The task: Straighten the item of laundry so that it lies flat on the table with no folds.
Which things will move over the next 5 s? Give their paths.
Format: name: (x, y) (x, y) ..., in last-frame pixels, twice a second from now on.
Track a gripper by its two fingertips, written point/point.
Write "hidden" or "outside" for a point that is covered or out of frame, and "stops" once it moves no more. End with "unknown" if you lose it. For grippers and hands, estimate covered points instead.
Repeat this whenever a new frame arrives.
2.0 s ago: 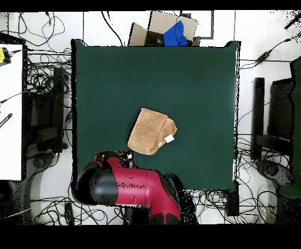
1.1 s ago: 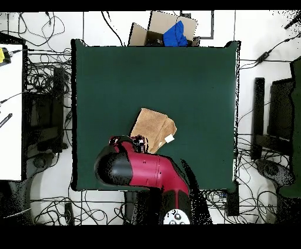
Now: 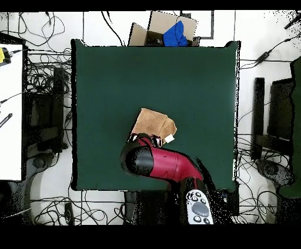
gripper: (142, 134)/(151, 135) (149, 133)/(158, 134) (153, 130)/(162, 131) (157, 127)/(166, 128) (158, 126)/(167, 127) (161, 125)/(170, 126) (163, 126)/(172, 126) (163, 129)/(172, 129) (164, 132)/(173, 132) (170, 132)/(179, 132) (175, 130)/(184, 129)

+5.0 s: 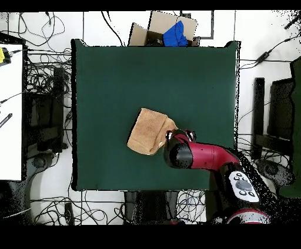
tan towel: (151, 131) (151, 131) (151, 131) (151, 131) (151, 131) (150, 131) (151, 131) (152, 131) (156, 133) (167, 138) (176, 142)
gripper: (174, 130)/(183, 129) (170, 129)/(178, 129) (167, 130)/(176, 129) (165, 133)/(173, 132) (164, 132)/(173, 131) (169, 131)/(169, 131) (170, 131)/(170, 131) (172, 131)/(172, 131) (178, 137)/(178, 137) (186, 147)/(186, 147) (190, 152)/(190, 152)

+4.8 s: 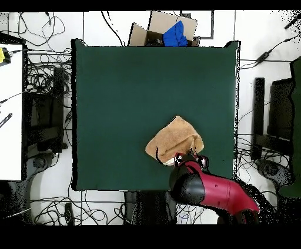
tan towel: (175, 142) (180, 143) (184, 138) (187, 136) (188, 136) (189, 137) (191, 139) (192, 140) (192, 140) (191, 138) (189, 137)
gripper: (189, 151)/(189, 151) (189, 154)/(189, 154) (190, 155)/(190, 155) (192, 155)/(192, 155) (189, 158)/(189, 158) (191, 159)/(191, 159) (194, 162)/(194, 162) (194, 166)/(194, 166) (193, 163)/(193, 163) (192, 161)/(192, 161) (184, 160)/(184, 160)

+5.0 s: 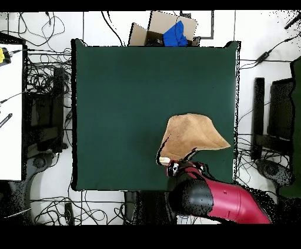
tan towel: (189, 137) (187, 136) (187, 134) (187, 131) (186, 128) (187, 124) (188, 123) (189, 120) (187, 110) (178, 101) (166, 98)
gripper: (182, 159)/(182, 159) (177, 155)/(177, 155) (178, 152)/(178, 152) (177, 148)/(177, 148) (175, 143)/(175, 143) (177, 138)/(177, 138) (175, 133)/(175, 133) (171, 124)/(171, 124) (165, 117)/(165, 117) (155, 114)/(155, 114) (143, 111)/(143, 111)

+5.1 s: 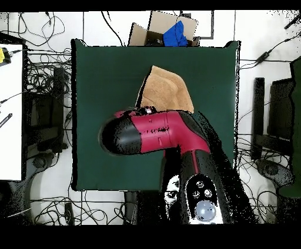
tan towel: (164, 98) (159, 99) (158, 100) (154, 101) (151, 101) (148, 101) (145, 101) (142, 101) (141, 102) (139, 102) (138, 101)
gripper: (139, 111)/(139, 111) (130, 114)/(130, 114) (127, 117)/(127, 117) (118, 117)/(118, 117) (111, 116)/(111, 116) (105, 113)/(105, 113) (102, 115)/(102, 115) (99, 114)/(99, 114) (98, 112)/(98, 112) (95, 110)/(95, 110) (92, 104)/(92, 104)

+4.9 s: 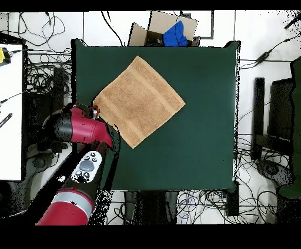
gripper: (92, 105)/(92, 105) (90, 98)/(93, 99) (89, 92)/(98, 96) (88, 89)/(97, 93) (100, 85)/(109, 90) (127, 90)/(127, 91) (130, 94)/(130, 94) (130, 95)/(130, 95) (136, 103)/(136, 103) (137, 110)/(137, 110) (137, 111)/(137, 111)

